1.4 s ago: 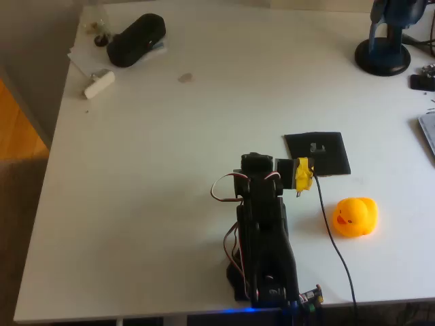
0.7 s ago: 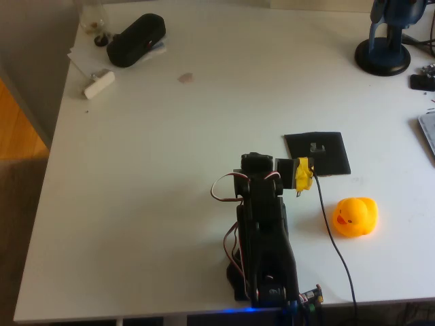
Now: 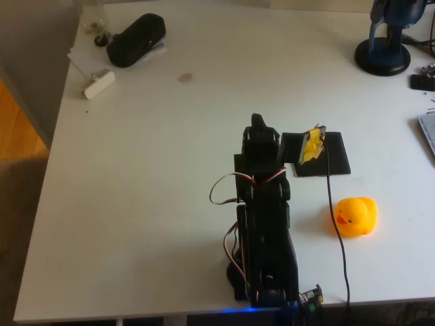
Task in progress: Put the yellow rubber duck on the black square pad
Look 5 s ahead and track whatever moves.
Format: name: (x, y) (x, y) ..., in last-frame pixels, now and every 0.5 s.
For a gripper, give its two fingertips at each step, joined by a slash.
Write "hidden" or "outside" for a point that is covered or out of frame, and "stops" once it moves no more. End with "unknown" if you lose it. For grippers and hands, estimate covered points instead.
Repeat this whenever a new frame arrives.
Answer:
gripper: (254, 128)/(254, 120) (255, 108)/(255, 99) (256, 90)/(256, 81) (322, 102)/(325, 94) (366, 131)/(372, 123) (336, 172)/(342, 164) (317, 201)/(322, 195) (339, 209)/(346, 204) (338, 210)/(345, 205) (335, 206)/(350, 191) (334, 203)/(351, 183)

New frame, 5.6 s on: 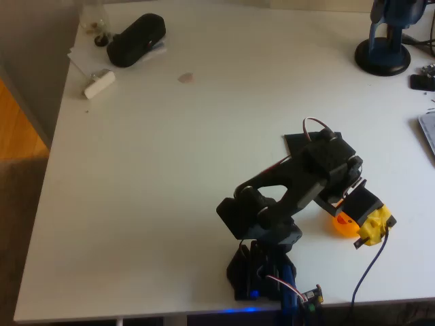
yellow rubber duck: (355, 217) (355, 217) (355, 217) (355, 217) (355, 217) (355, 215) (357, 214) (356, 213) (354, 214) (355, 212) (374, 194)
gripper: (327, 210)/(344, 191) (335, 221)/(356, 204) (347, 222)/(370, 205) (343, 229)/(365, 214) (354, 226)/(377, 210) (351, 228)/(374, 212) (346, 220)/(366, 202) (340, 220)/(360, 202) (338, 218)/(355, 202) (339, 217)/(352, 204) (361, 197)/(373, 182)

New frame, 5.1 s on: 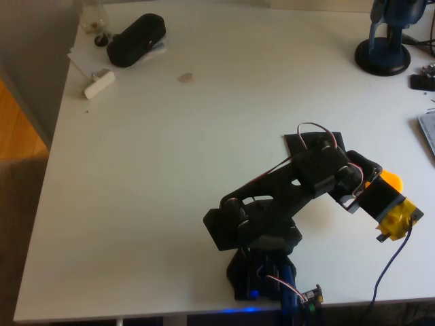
yellow rubber duck: (379, 190) (386, 173) (365, 157) (345, 141) (339, 133) (341, 132) (325, 136) (323, 142) (325, 147) (328, 150) (328, 151)
gripper: (363, 194)/(375, 179) (369, 182)/(381, 166) (349, 157)/(356, 140) (328, 145)/(333, 127) (329, 142)/(333, 125) (331, 137)/(336, 121) (314, 139)/(318, 124) (312, 144)/(316, 129) (310, 151)/(314, 136) (320, 153)/(326, 136) (318, 151)/(325, 129)

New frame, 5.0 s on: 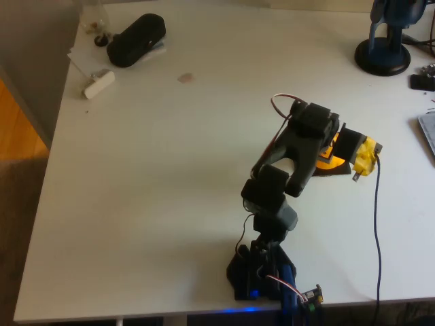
gripper: (318, 151)/(325, 129) (311, 153)/(318, 131) (282, 139)/(283, 114) (254, 147)/(250, 123) (252, 160)/(253, 150) (252, 167)/(252, 158) stops

